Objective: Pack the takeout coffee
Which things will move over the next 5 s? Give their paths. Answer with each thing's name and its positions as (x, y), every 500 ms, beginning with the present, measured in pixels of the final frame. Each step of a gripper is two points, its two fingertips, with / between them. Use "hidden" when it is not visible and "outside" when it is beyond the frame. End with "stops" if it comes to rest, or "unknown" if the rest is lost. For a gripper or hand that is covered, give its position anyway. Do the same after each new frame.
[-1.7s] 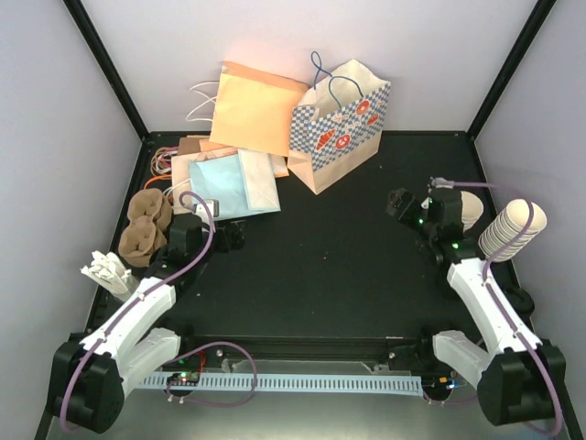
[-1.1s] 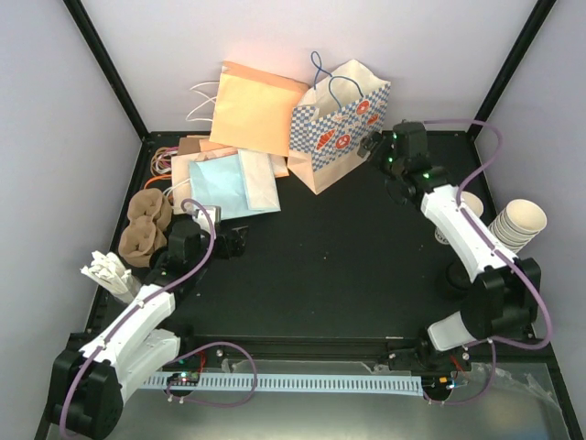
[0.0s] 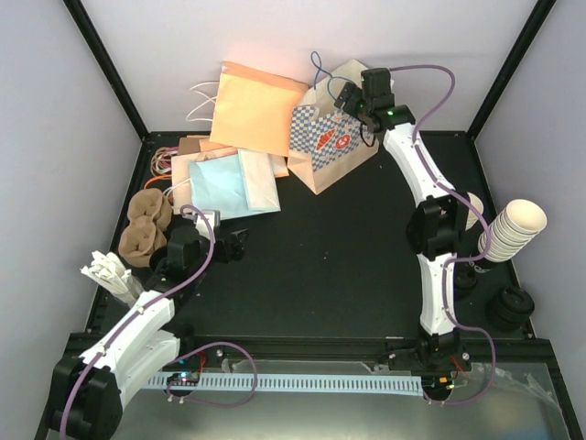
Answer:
blue checkered paper bag: (338, 127) (337, 129) (337, 129) (337, 130) (337, 130) (333, 137) (327, 158) (326, 191) (326, 209) stops
left gripper: (249, 230)/(244, 253) (248, 229)/(244, 252) (248, 229)/(244, 251) (248, 229)/(244, 251) (248, 229)/(244, 251) (248, 229)/(244, 251) (250, 226)/(246, 247) (266, 195)/(266, 208) (285, 188)/(286, 203) (299, 193)/(296, 215) (296, 182)/(292, 204)
right gripper: (344, 89)/(336, 105) (352, 105)/(347, 114) (355, 112)/(351, 117) (354, 112)/(351, 117) (354, 112)/(351, 117) (355, 118)/(352, 124) (358, 138)/(356, 143) (362, 169)/(362, 175) (363, 187)/(364, 193) (363, 193)/(364, 200) (362, 201)/(363, 207)

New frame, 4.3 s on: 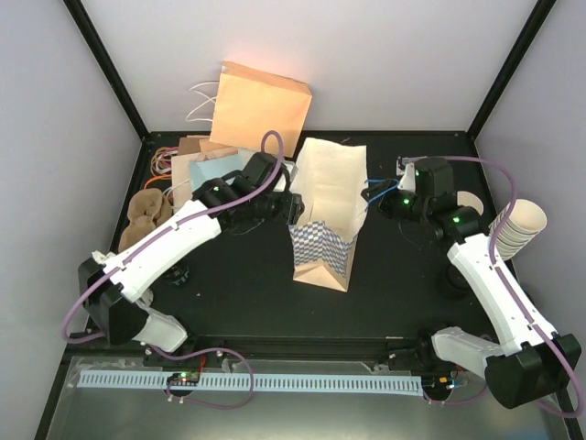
left gripper: (299, 196)/(298, 218) (297, 185)/(294, 208) (295, 175)/(290, 197) (293, 167)/(287, 189) (295, 168)/(288, 190) (298, 165)/(291, 188) (273, 175)/(264, 202) (217, 184)/(217, 212) (190, 183)/(192, 204) (178, 192)/(181, 209) (168, 204)/(171, 219)
right gripper: (363, 191)/(364, 197) (362, 198)/(363, 204) (361, 206)/(362, 211) (359, 212)/(362, 219) (370, 212)/(378, 239) (382, 192)/(390, 228) (391, 185)/(396, 219) (391, 186)/(396, 222) (383, 192)/(393, 228) (380, 194)/(391, 230) (379, 194)/(390, 231)

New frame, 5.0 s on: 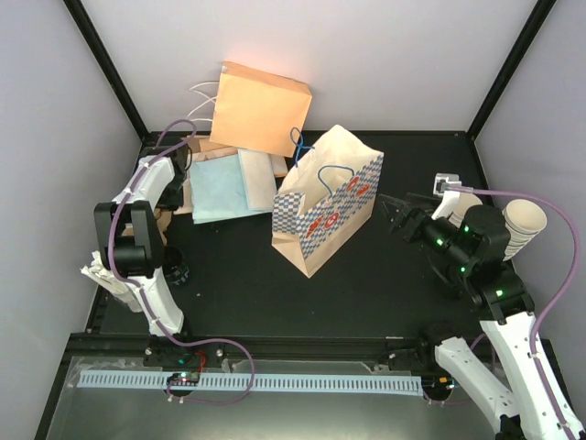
brown pulp cup carrier: (145, 227) (143, 206) (141, 186) (167, 164) (207, 226) (240, 270) (263, 291) (269, 292) stops
left gripper: (168, 205)/(170, 220) (164, 191)/(167, 201) (161, 176)/(163, 183) (185, 163)/(187, 168) (221, 230)/(224, 235) (249, 272)/(252, 276) (274, 267)/(271, 284) (263, 233)/(258, 259) (242, 219)/(239, 244) (236, 219)/(234, 244) (234, 220)/(232, 246)
right gripper: (379, 194)/(390, 231) (379, 194)/(390, 230) (378, 194)/(389, 229) (377, 193)/(388, 229) (382, 200)/(393, 235) (379, 202)/(390, 237) (369, 212)/(379, 240) (320, 264)/(335, 286) (272, 307)/(289, 323) (254, 312)/(269, 325) (254, 306)/(272, 320)

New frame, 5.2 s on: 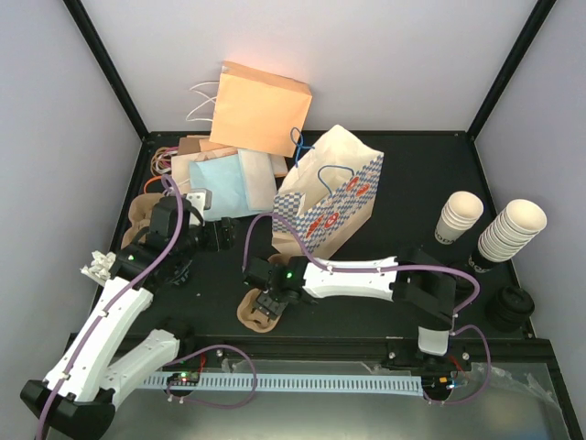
blue checkered paper bag: (327, 202) (327, 202) (327, 202) (327, 202) (327, 202) (327, 202) (327, 202) (327, 202) (328, 207) (330, 227) (339, 242)
brown pulp cup carrier: (269, 292) (268, 292) (266, 291) (265, 290) (286, 220) (308, 149) (326, 114) (334, 114) (332, 131) (344, 164) (350, 187)
left gripper: (233, 220)/(232, 246) (233, 218)/(230, 244) (232, 217)/(229, 243) (231, 215)/(227, 242) (257, 214)/(251, 235) (285, 212)/(276, 227) (314, 192)/(307, 202) (332, 173)/(329, 179) (343, 182)/(341, 187) (344, 193)/(342, 198) (344, 199)/(342, 204)
right gripper: (256, 304)/(274, 318) (258, 301)/(272, 312) (259, 298)/(270, 306) (260, 295)/(267, 300) (283, 223)/(288, 229) (307, 150)/(310, 157) (325, 116)/(328, 123) (333, 116)/(336, 124) (326, 134)/(330, 141) (333, 169)/(336, 175) (345, 187)/(349, 193)

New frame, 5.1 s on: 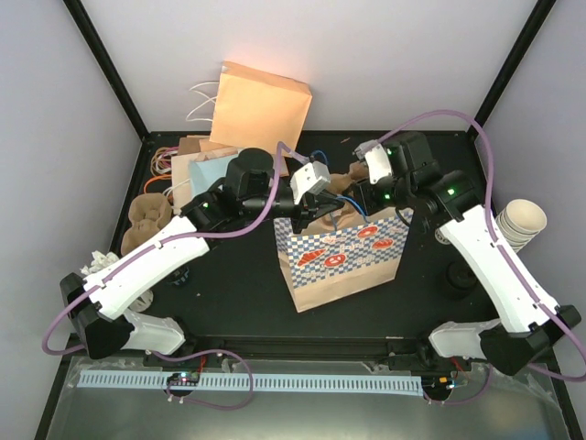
blue checkered paper bag: (342, 246) (346, 251) (348, 253) stops
brown pulp cup carrier: (351, 192) (357, 195) (357, 199) (357, 203) (358, 190) (359, 180) (360, 176) (361, 176) (362, 175) (363, 188) (361, 199)
left gripper: (344, 201)/(342, 205) (348, 208)/(346, 213) (336, 207)/(332, 214) (323, 207)/(317, 215) (319, 194)/(319, 204) (313, 180)/(326, 197) (315, 183)/(325, 197) (325, 187)/(329, 196) (333, 190)/(331, 195) (321, 190)/(316, 199) (313, 192)/(306, 207)
right gripper: (349, 190)/(353, 196) (355, 196)/(358, 203) (356, 200)/(359, 207) (357, 204)/(360, 211) (359, 192)/(361, 198) (359, 179)/(362, 186) (358, 175)/(361, 182) (358, 174)/(361, 181) (358, 173)/(361, 180) (361, 185)/(363, 192) (359, 196)/(362, 203)

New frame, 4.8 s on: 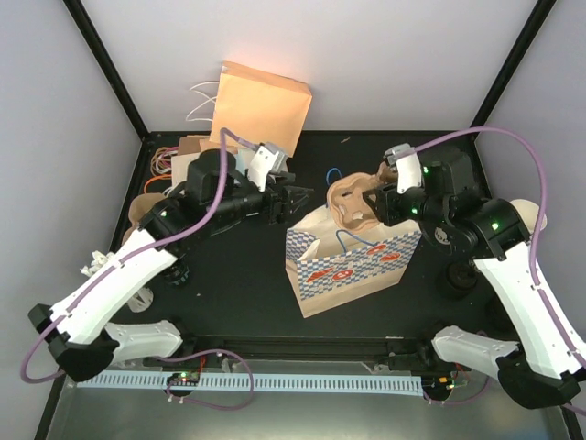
blue checkered paper bag: (350, 256) (350, 256) (349, 251) (346, 239) (344, 231) (341, 230) (336, 229) (332, 224) (324, 224) (326, 231) (323, 231)
brown pulp cup carrier: (364, 196) (355, 204) (356, 213) (356, 221) (348, 233) (340, 242) (335, 244) (331, 239) (324, 236) stops
left gripper: (313, 190)/(306, 201) (311, 198)/(305, 220) (317, 205)/(299, 221) (319, 200)/(293, 218) (318, 199)/(292, 218) (319, 199)/(292, 218) (316, 199)/(294, 213) (305, 193)/(296, 200) (295, 189)/(289, 195) (291, 188)/(285, 194) (290, 191)/(284, 197)
right gripper: (363, 193)/(365, 200) (352, 203)/(354, 209) (352, 213)/(354, 219) (353, 221)/(356, 227) (344, 231)/(348, 237) (335, 240)/(339, 247) (328, 243)/(332, 249) (320, 240)/(324, 247) (314, 237)/(318, 243) (317, 241)/(321, 247) (313, 239)/(323, 253)

